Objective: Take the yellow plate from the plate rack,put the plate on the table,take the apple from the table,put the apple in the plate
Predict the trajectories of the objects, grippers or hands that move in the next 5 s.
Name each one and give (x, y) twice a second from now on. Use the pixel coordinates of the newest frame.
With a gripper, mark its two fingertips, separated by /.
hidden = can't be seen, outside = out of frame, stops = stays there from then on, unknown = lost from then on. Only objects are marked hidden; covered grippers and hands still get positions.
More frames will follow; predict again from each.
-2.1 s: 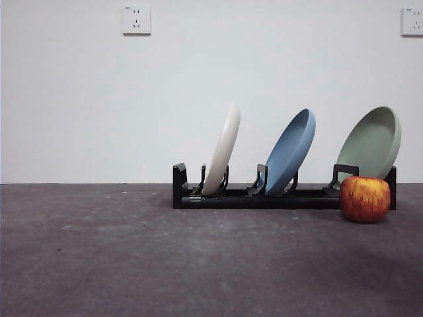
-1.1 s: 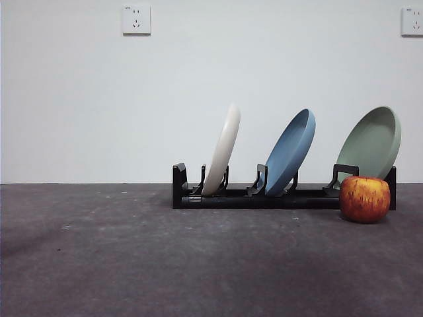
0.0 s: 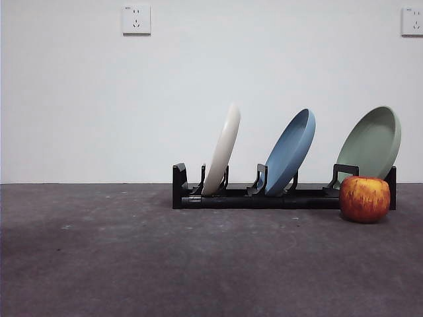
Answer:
cream-white plate: (221, 149) (221, 149) (221, 149) (221, 149) (221, 149) (221, 149) (215, 136) (196, 88) (197, 109) (210, 221) (213, 228)
left gripper: outside outside (174, 50)/(213, 15) (202, 104)/(239, 84) (217, 127)/(251, 113) (228, 126)/(241, 123) (227, 106)/(232, 108) (214, 57)/(219, 58) (223, 104)/(229, 100) (231, 242)/(238, 234) (246, 226)/(254, 217)

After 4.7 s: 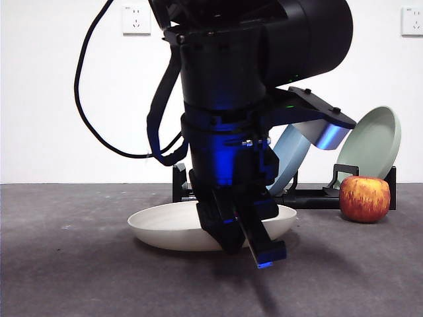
red-yellow apple: (365, 199) (365, 199) (365, 199) (365, 199) (366, 199) (340, 181) (251, 154) (225, 208) stops
left gripper: (231, 254)/(239, 242) (254, 209)/(263, 201) outside outside outside outside outside outside outside outside outside
right gripper: outside outside (360, 99)/(420, 117) (345, 154)/(405, 164) (336, 197)/(393, 200) (313, 182)/(363, 183) (221, 155)/(274, 156) (194, 213)/(249, 205) (191, 178)/(248, 179) (231, 77)/(292, 102) outside

